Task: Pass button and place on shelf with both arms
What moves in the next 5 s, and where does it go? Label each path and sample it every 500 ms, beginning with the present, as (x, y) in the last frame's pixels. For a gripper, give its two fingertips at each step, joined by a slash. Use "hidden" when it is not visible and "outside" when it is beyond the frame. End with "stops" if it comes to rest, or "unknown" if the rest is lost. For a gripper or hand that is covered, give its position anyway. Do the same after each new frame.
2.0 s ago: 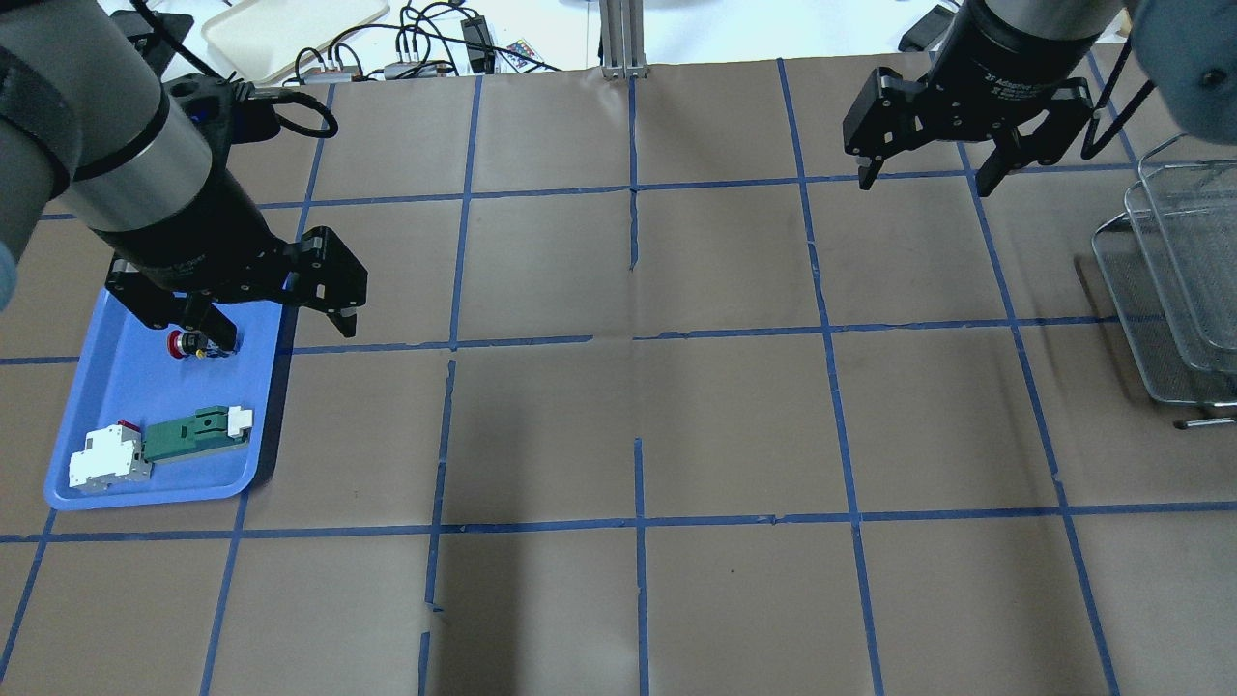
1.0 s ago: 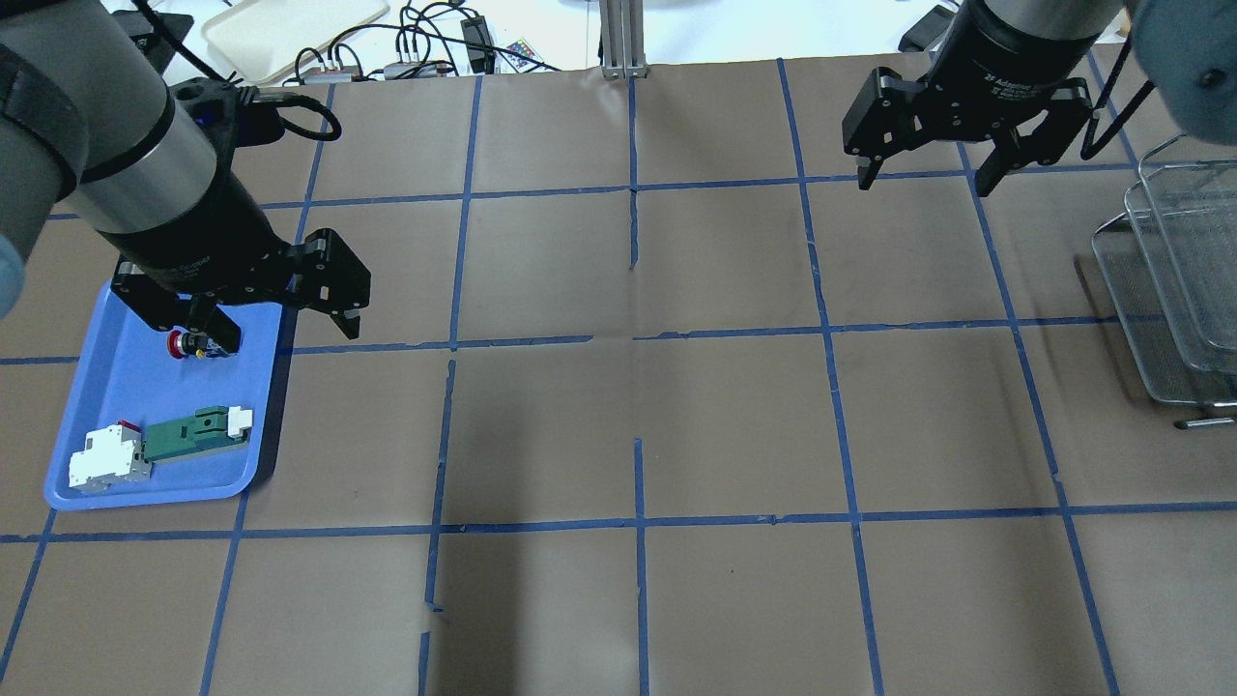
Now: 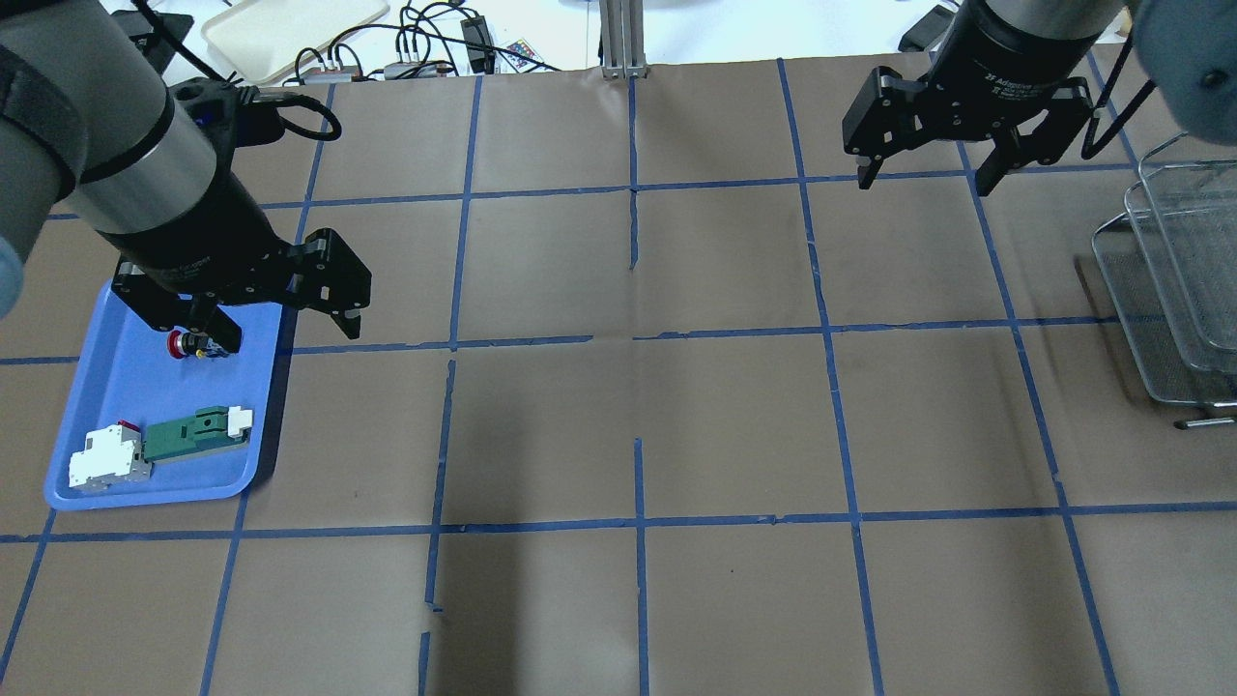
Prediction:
robot's left gripper: (244, 343)/(353, 330) (242, 341)/(350, 327) (165, 302)/(267, 264) (4, 304)/(83, 234) (21, 314)/(70, 240) (74, 331)/(99, 259) (117, 353)/(131, 287) (140, 350)/(144, 287) (157, 357)/(162, 295) (164, 359)/(171, 298) (169, 364)/(179, 302)

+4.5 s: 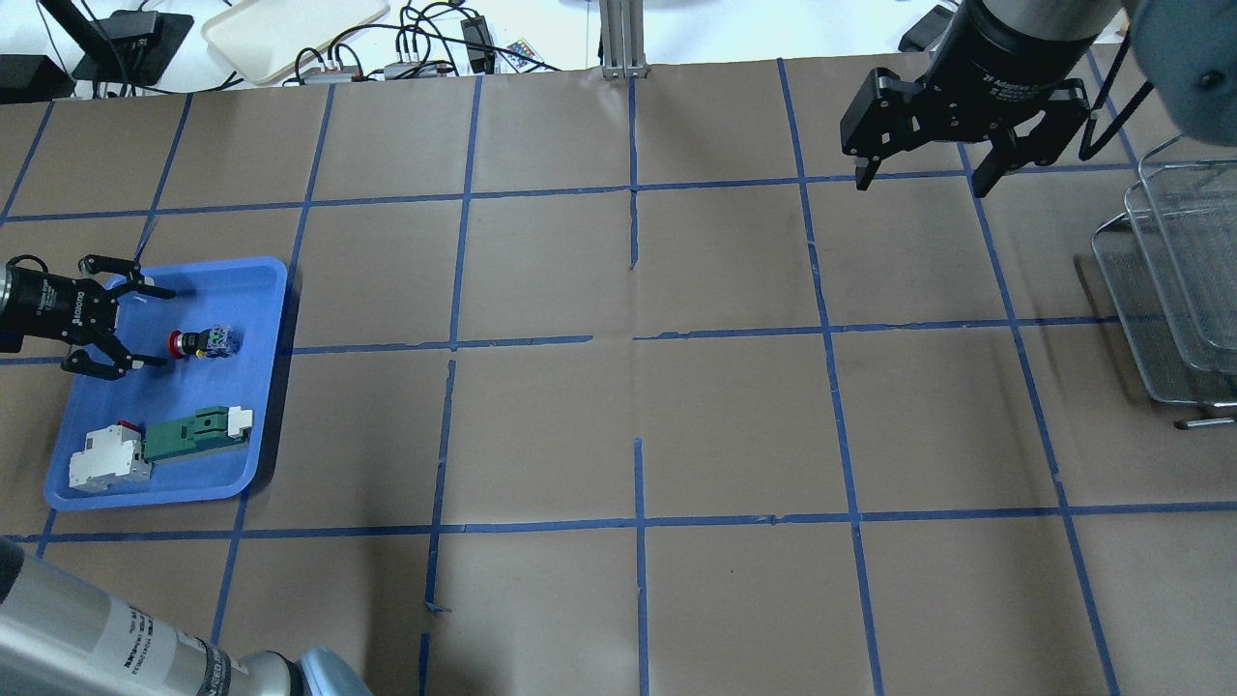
red push button: (201, 342) (201, 342) (201, 342) (201, 342) (199, 342) (218, 322) (278, 266) (441, 213) (581, 213) (672, 212) (708, 210)
robot's left gripper: (164, 359)/(172, 298) (170, 365)/(179, 303) (179, 370)/(188, 312) (187, 372)/(196, 321) (195, 365)/(201, 337) (203, 342)/(210, 316) (256, 284)/(266, 256) (424, 237)/(431, 210) (573, 236)/(577, 207) (661, 241)/(663, 209) (704, 240)/(707, 206)
robot's right gripper: (866, 181)/(973, 188) (866, 181)/(974, 188) (866, 182)/(974, 188) (866, 182)/(973, 188) (865, 181)/(973, 187) (866, 181)/(974, 187) (878, 179)/(981, 168) (901, 193)/(982, 147) (902, 223)/(945, 152) (878, 264)/(877, 184) (858, 247)/(830, 162)

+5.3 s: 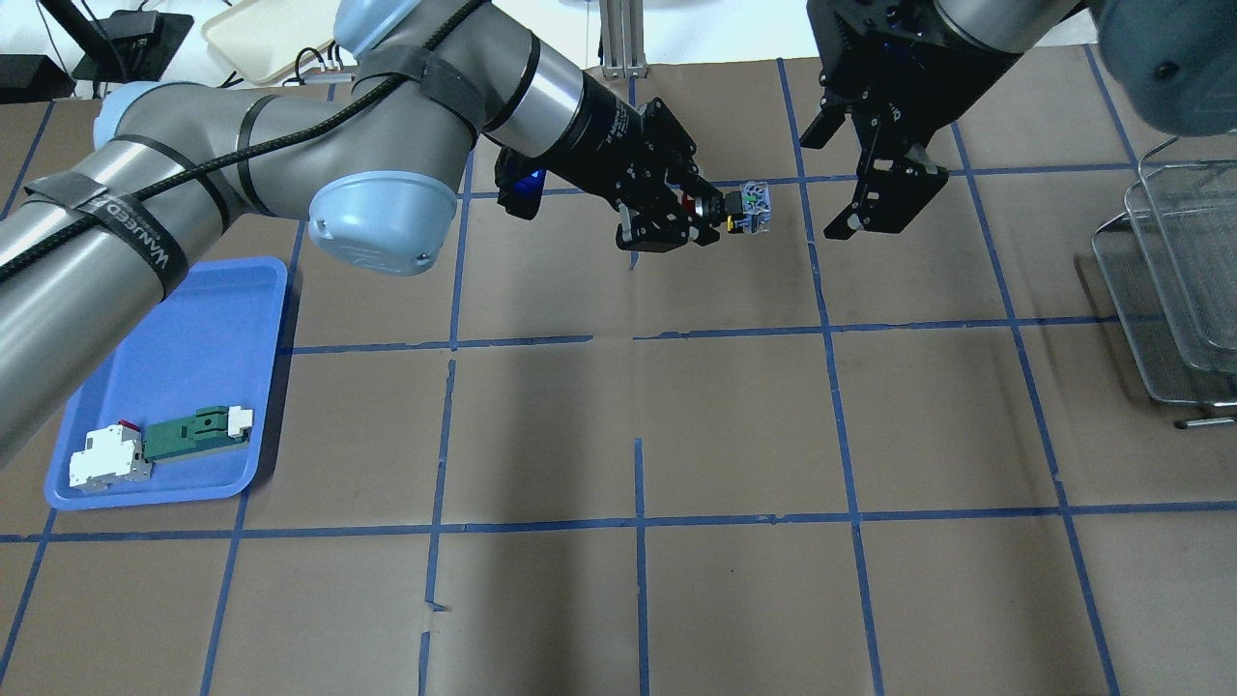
red push button: (733, 209) (735, 207) (738, 205) (738, 205) (732, 211) (730, 211) (729, 211) (742, 208) (821, 190) (915, 182) (1056, 205)
robot's left gripper: (713, 239)/(716, 205) (717, 238)/(719, 204) (718, 237)/(720, 202) (717, 242)/(720, 206) (716, 244)/(719, 208) (717, 242)/(719, 206) (716, 242)/(718, 206) (712, 254)/(714, 182) (656, 244)/(660, 160) (448, 241)/(484, 166) (270, 254)/(361, 213)
robot's right gripper: (832, 234)/(810, 150) (781, 238)/(768, 159) (770, 241)/(761, 164) (758, 244)/(751, 167) (747, 248)/(741, 178) (743, 235)/(740, 201) (742, 235)/(738, 201) (748, 234)/(744, 199) (842, 209)/(839, 175) (1055, 188)/(1050, 156) outside

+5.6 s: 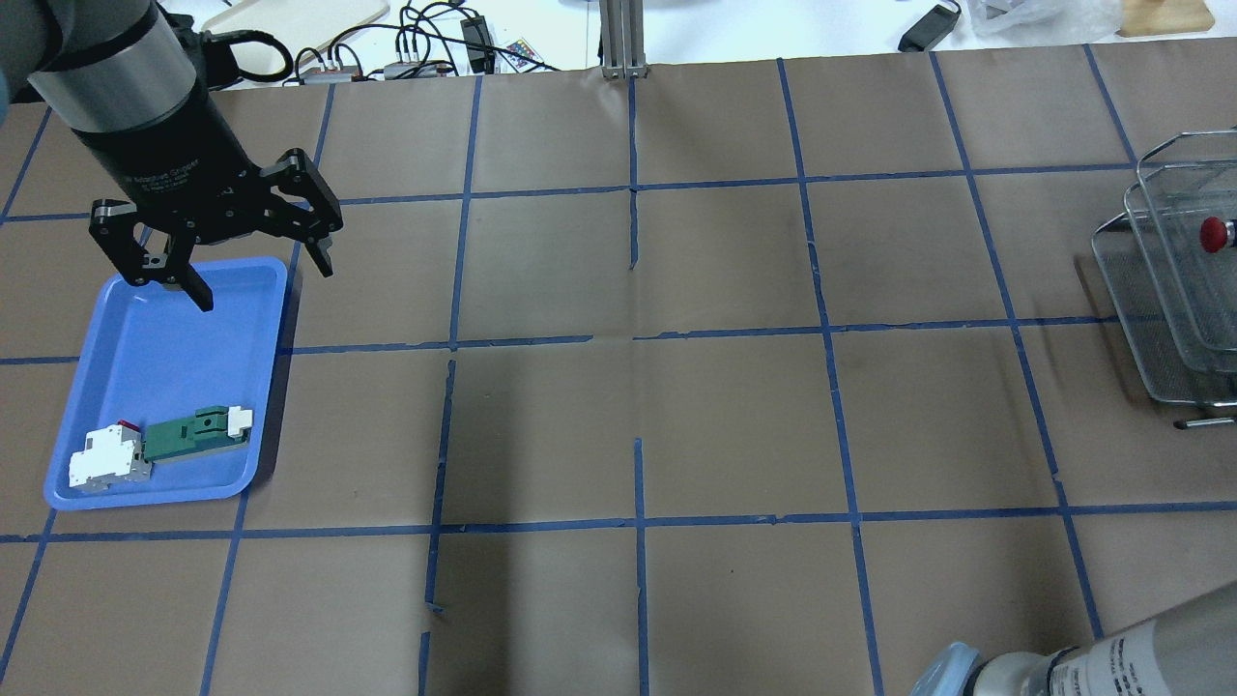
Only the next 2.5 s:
robot's left gripper: (215, 302)/(324, 270) (191, 317)/(302, 303) (196, 307)/(303, 304) (198, 313)/(304, 311) (201, 317)/(307, 315) (205, 328)/(310, 325)
robot's right gripper: outside outside outside (1134, 197)/(1133, 118) (918, 186)/(957, 108) (866, 168)/(946, 118)

